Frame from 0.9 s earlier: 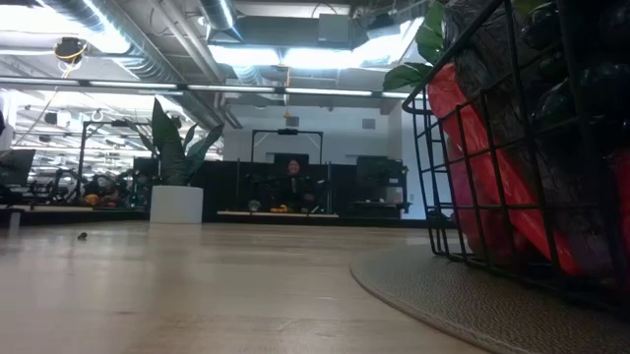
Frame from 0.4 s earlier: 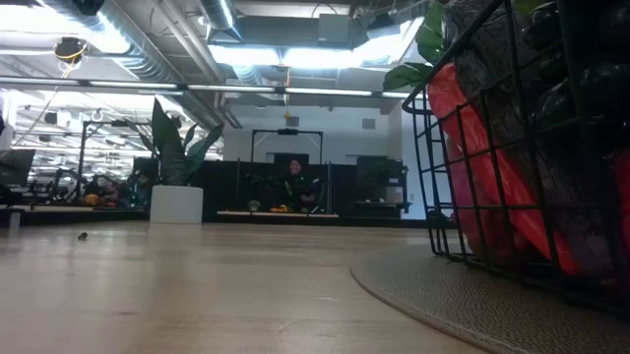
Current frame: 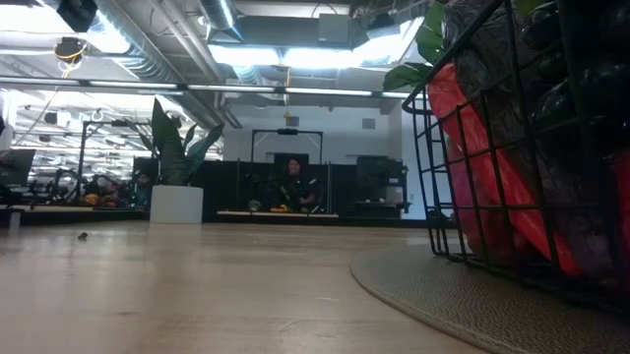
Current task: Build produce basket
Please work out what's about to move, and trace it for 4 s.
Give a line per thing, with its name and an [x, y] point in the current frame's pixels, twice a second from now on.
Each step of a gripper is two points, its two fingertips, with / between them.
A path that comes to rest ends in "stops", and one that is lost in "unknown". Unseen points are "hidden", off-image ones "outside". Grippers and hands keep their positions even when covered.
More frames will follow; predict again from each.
robot's left gripper: outside outside outside [142, 46]/[142, 46] [147, 87]/[147, 87] stops
robot's right gripper: outside outside outside outside [568, 22]/[568, 22] [557, 34]/[557, 34] stops

